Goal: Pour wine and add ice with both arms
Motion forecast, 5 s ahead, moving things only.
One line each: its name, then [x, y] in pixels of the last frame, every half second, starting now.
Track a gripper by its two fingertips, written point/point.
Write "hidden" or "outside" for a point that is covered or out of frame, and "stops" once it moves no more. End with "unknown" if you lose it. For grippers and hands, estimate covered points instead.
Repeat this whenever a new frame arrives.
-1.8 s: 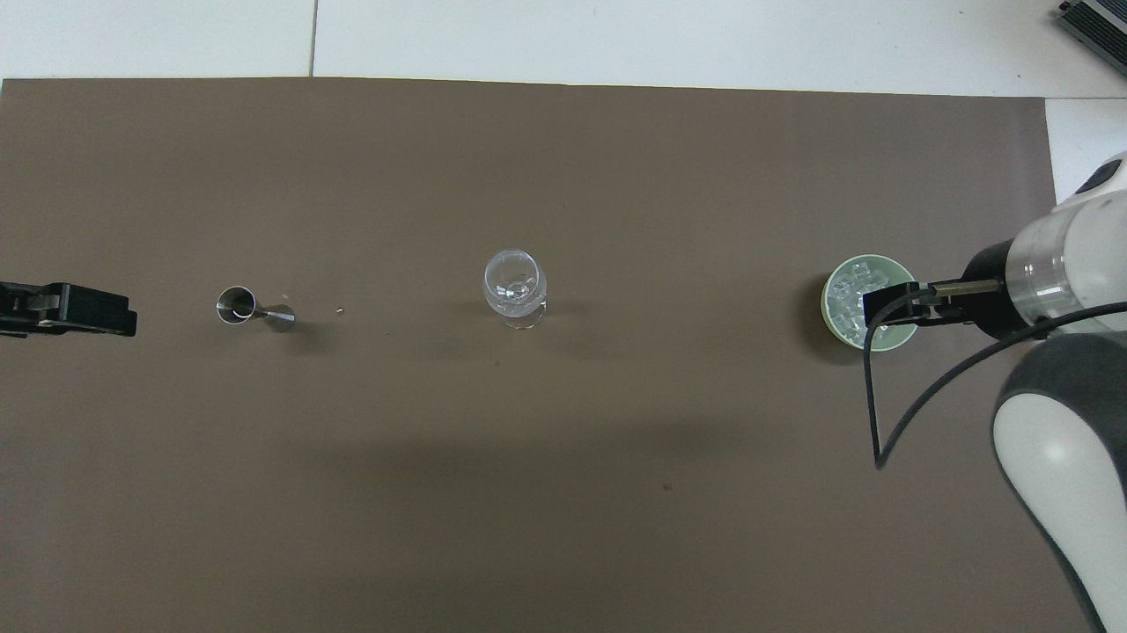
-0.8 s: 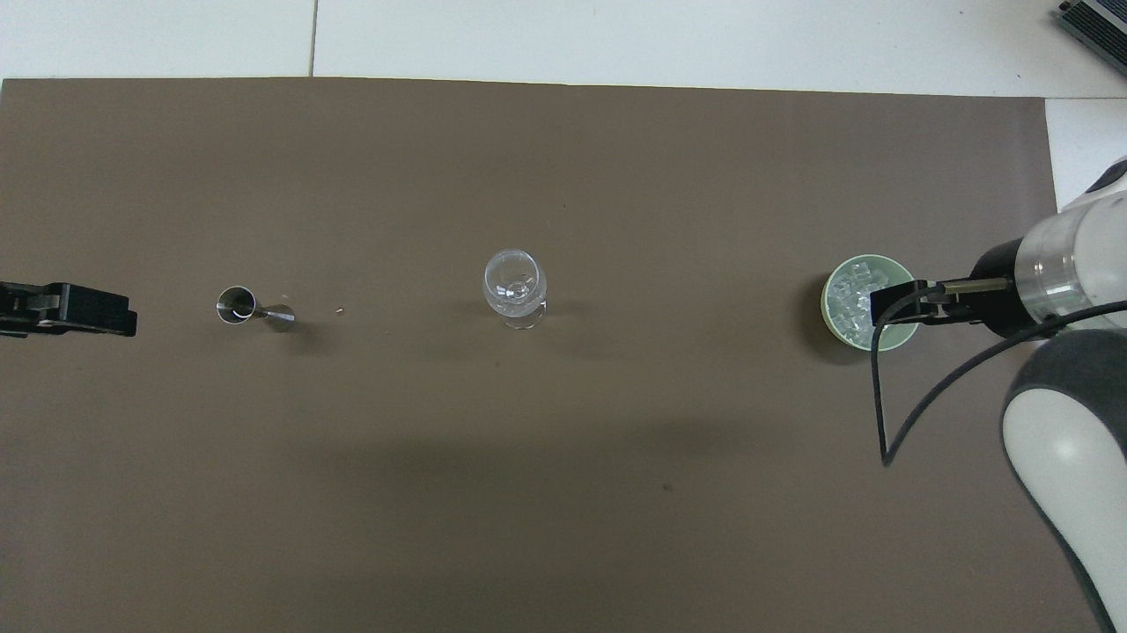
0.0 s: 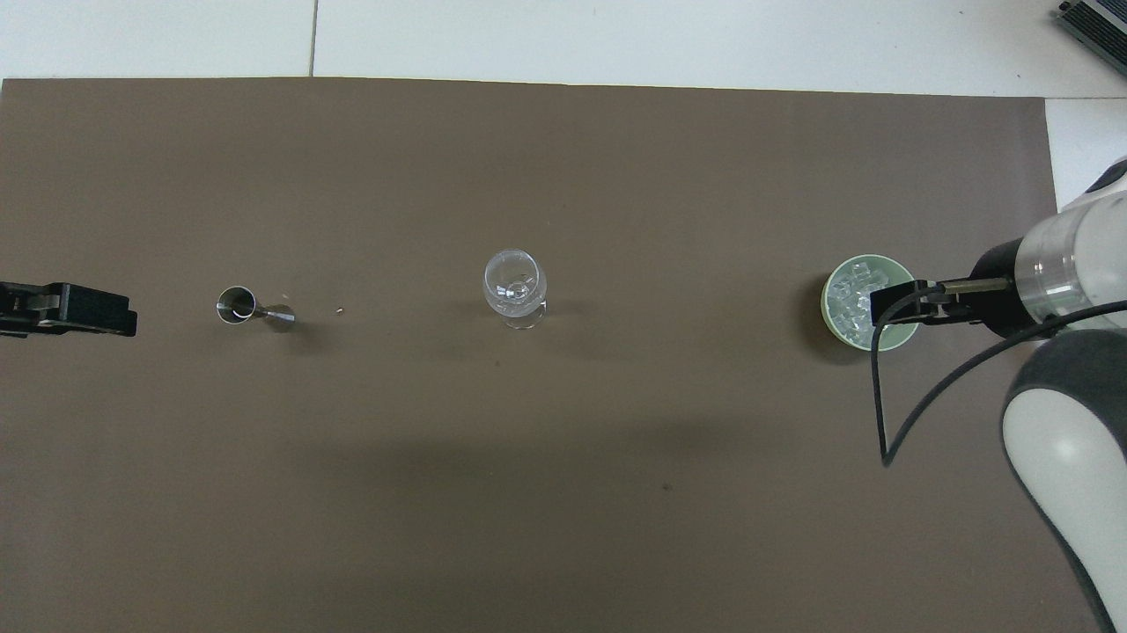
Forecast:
robot's left gripper: [126, 322]/[24, 324] [126, 322]/[24, 324] [126, 322]/[24, 324] [126, 322]/[24, 324] [126, 322]/[24, 324] [80, 318]/outside [89, 305]/outside [114, 309]/[41, 349] [135, 316]/[91, 385] [153, 311]/[140, 387] [174, 308]/[178, 381]

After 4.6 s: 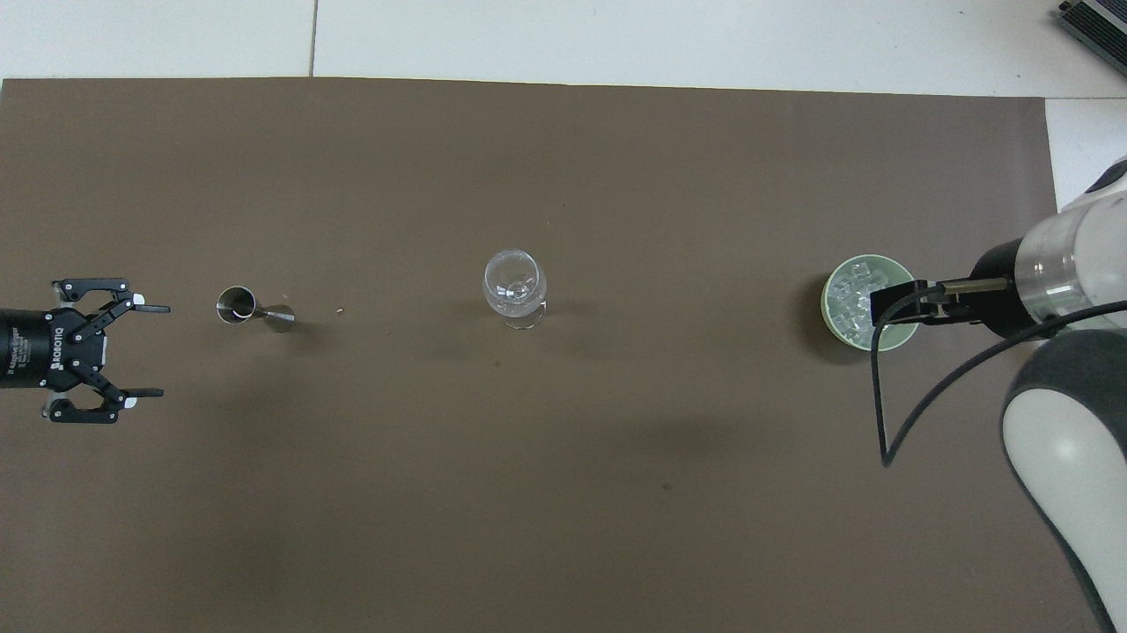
robot's left gripper: [162, 310]/[155, 386] [176, 308]/[184, 380] [195, 313]/[213, 376] [212, 313]/[231, 372] [234, 305]/[256, 363] [261, 298]/[285, 355] [258, 295]/[282, 348] [251, 289]/[278, 337] [253, 291]/[277, 331] [255, 288]/[276, 320] [257, 290]/[274, 317]

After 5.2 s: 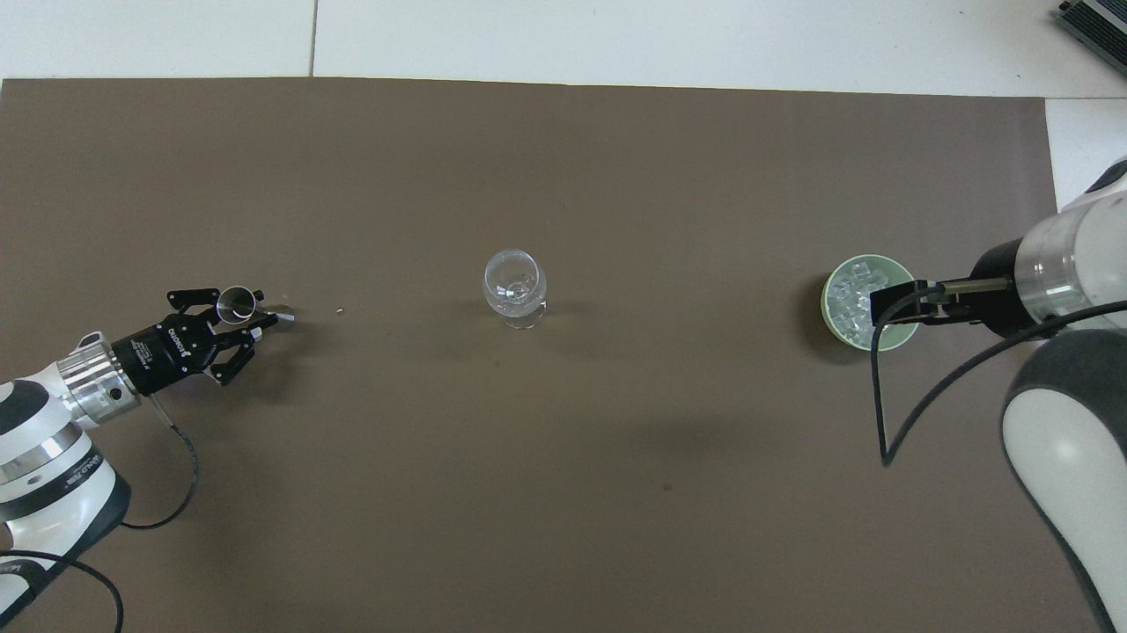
steel jigger: [255, 311] [253, 308] [252, 307] [245, 291] [276, 270] [351, 237] [402, 213] [439, 211] [458, 221] [476, 230] [479, 230]
robot's left gripper: [260, 292]/[273, 314] [261, 296]/[269, 308] [259, 292]/[267, 303] [256, 271]/[265, 284] [292, 254]/[300, 268] [362, 227]/[372, 240] [405, 203]/[417, 216] [447, 205]/[459, 218] [462, 208]/[472, 223] [475, 213]/[484, 229] [478, 214]/[486, 230]

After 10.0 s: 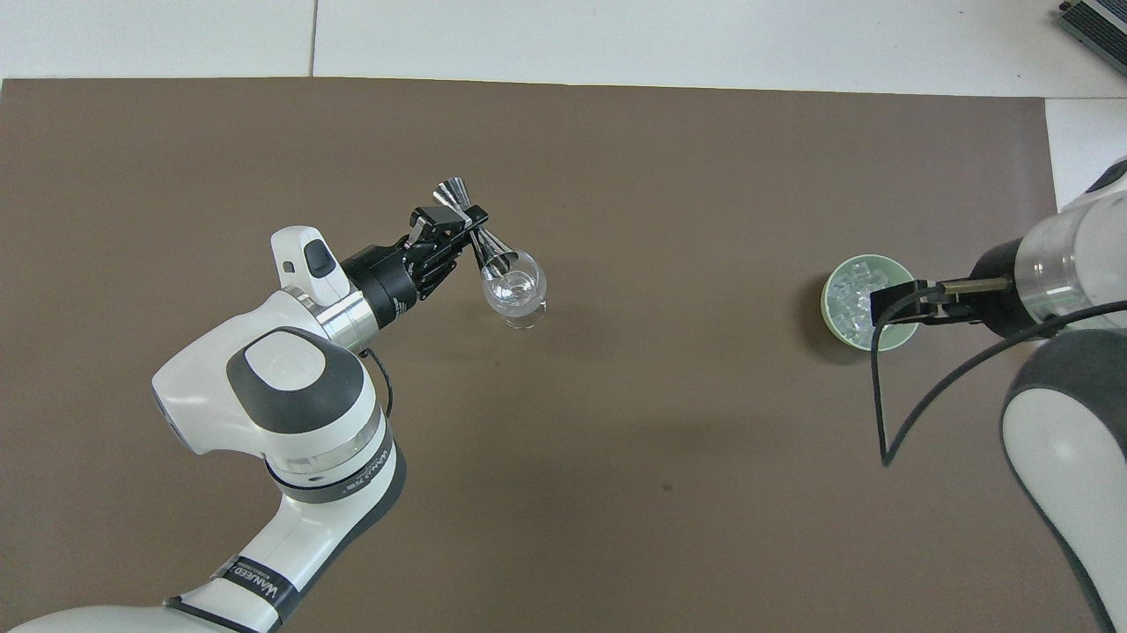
steel jigger: [477, 229] [472, 217] [472, 213] [472, 211] [472, 211] [477, 213] [480, 214] [467, 205] [442, 193] [404, 185] [387, 183]
robot's left gripper: [479, 205]/[476, 217] [477, 198]/[474, 210] [476, 194]/[472, 205] [475, 193]/[471, 204] [475, 192]/[471, 204] [479, 194]/[475, 205] [481, 193]/[480, 207] [460, 180]/[465, 196] [433, 175]/[442, 191] [401, 173]/[413, 188] [390, 175]/[402, 190]
robot's right gripper: [969, 313]/[879, 315] [969, 313]/[879, 315] [969, 313]/[879, 315] [969, 313]/[879, 315] [969, 313]/[879, 315] [971, 313]/[882, 315] [973, 313]/[883, 314] [975, 312]/[885, 314] [989, 312]/[899, 311] stops

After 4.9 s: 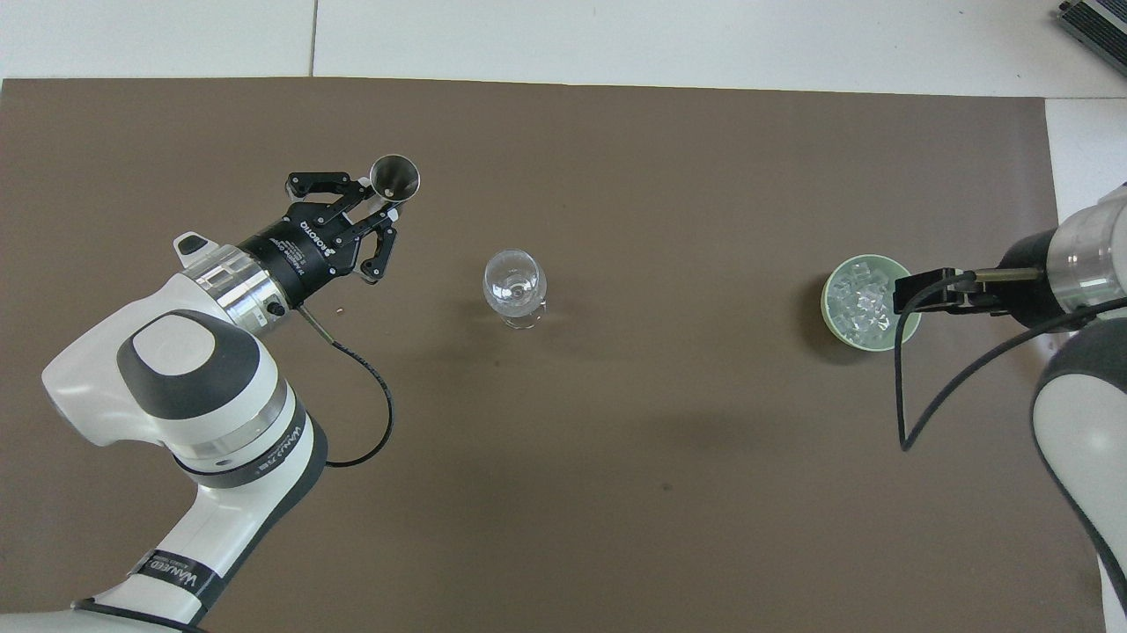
steel jigger: [391, 185] [356, 173] [308, 166] [242, 189] [227, 228] [224, 261] [228, 280] [232, 295] [232, 302] [238, 307] [235, 316]
robot's left gripper: [391, 175]/[403, 190] [359, 166]/[372, 179] [312, 160]/[326, 170] [251, 181]/[264, 191] [231, 226]/[242, 236] [236, 266]/[244, 275] [244, 288]/[252, 298] [243, 293]/[251, 303] [247, 296]/[254, 307] [249, 298]/[258, 312] [234, 289]/[261, 329]
robot's right gripper: [991, 304]/[902, 303] [991, 304]/[902, 303] [1000, 292]/[910, 290] [978, 279]/[894, 275] [953, 285]/[878, 279] [924, 278]/[858, 272] [902, 294]/[840, 287] [903, 298]/[843, 291] [890, 304]/[843, 298] [874, 297]/[857, 295] [875, 279]/[857, 277]

